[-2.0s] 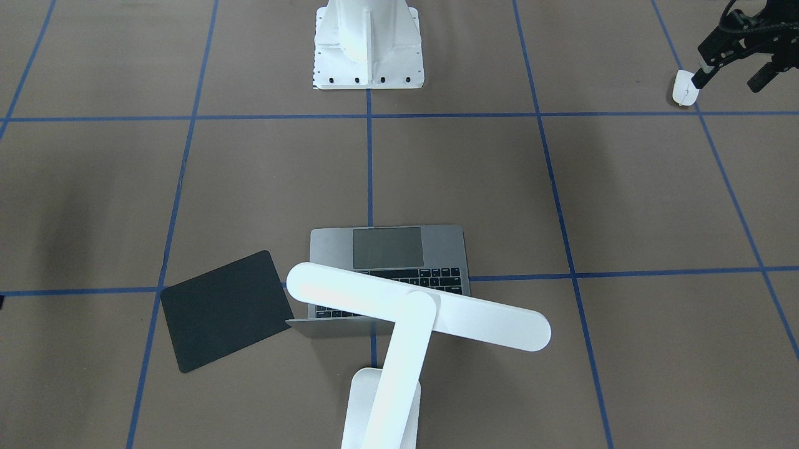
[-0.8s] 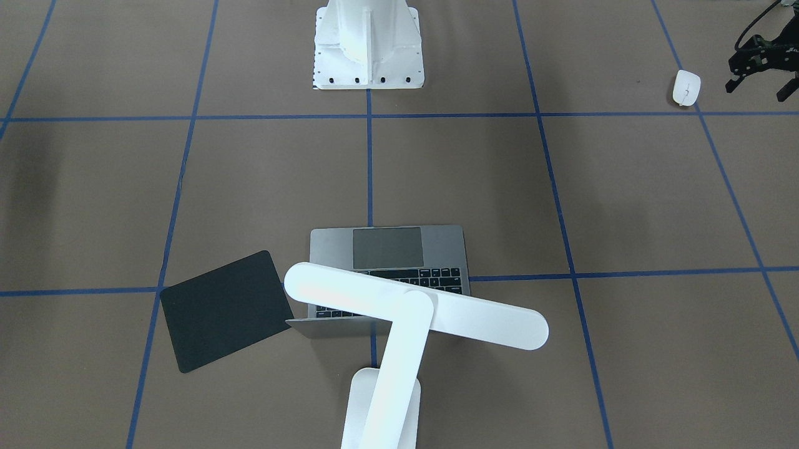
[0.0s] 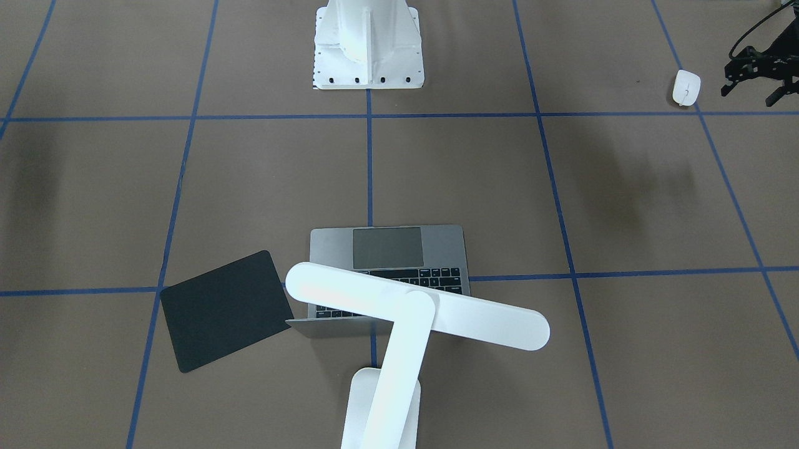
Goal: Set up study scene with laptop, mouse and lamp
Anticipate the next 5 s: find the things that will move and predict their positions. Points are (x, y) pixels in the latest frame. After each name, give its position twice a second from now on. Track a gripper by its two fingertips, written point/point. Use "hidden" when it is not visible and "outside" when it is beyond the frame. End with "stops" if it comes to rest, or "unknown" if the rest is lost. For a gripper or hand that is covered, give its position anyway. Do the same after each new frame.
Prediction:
robot's left gripper: (762, 105)/(721, 94) (742, 103)/(704, 90) (732, 101)/(695, 88) (722, 99)/(687, 86) (716, 97)/(682, 84) (710, 97)/(677, 84) (707, 98)/(674, 85) (705, 98)/(676, 87) (705, 98)/(675, 86) (702, 98)/(675, 87) (695, 97)/(675, 89)

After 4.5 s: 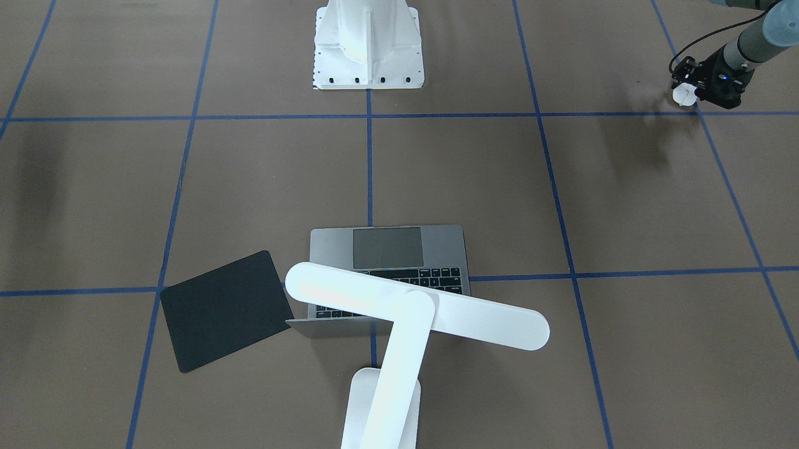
white computer mouse: (685, 87) (679, 90) (672, 93) (629, 105) (574, 120) (519, 135) (435, 171) (350, 208) (274, 242) (263, 254) (252, 265)
robot's left gripper: (702, 98)/(675, 87) (695, 97)/(675, 89) (680, 102)/(660, 91) (645, 120)/(625, 108) (599, 129)/(578, 116) (534, 141)/(509, 131) (442, 160)/(414, 154) (341, 193)/(311, 192) (296, 240)/(266, 240) (277, 261)/(245, 261) (264, 276)/(231, 276)

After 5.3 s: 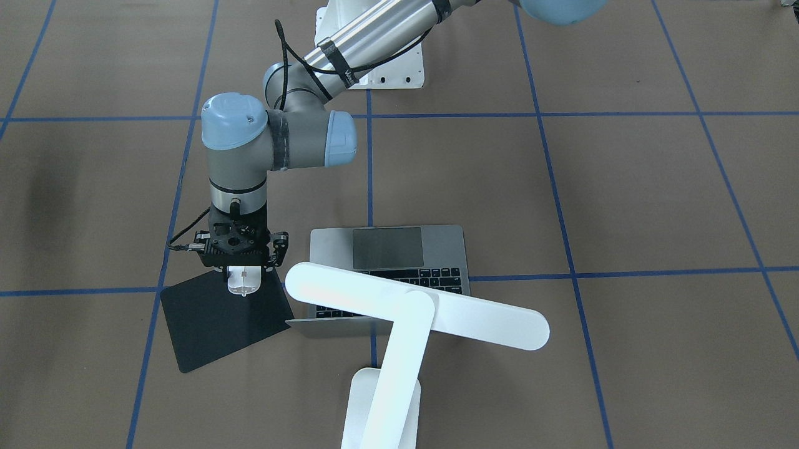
white computer mouse: (245, 273) (249, 280) (253, 288) (257, 295) stops
robot's left gripper: (262, 279)/(230, 279) (261, 281)/(228, 280) (265, 277)/(213, 276) (240, 262)/(184, 261) (305, 260)/(249, 256) (469, 285)/(420, 274) (673, 276)/(624, 260) (789, 237)/(739, 223) outside/(796, 206) outside/(797, 194) outside/(788, 180)

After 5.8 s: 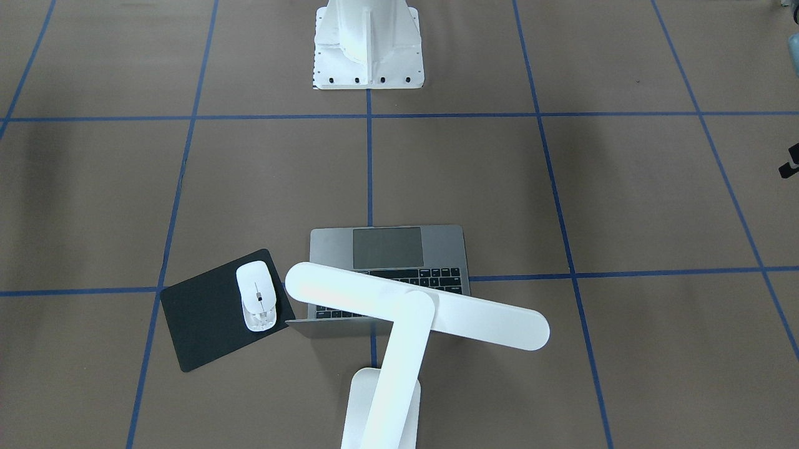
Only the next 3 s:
robot's left gripper: outside/(785, 175) outside/(777, 142) stops

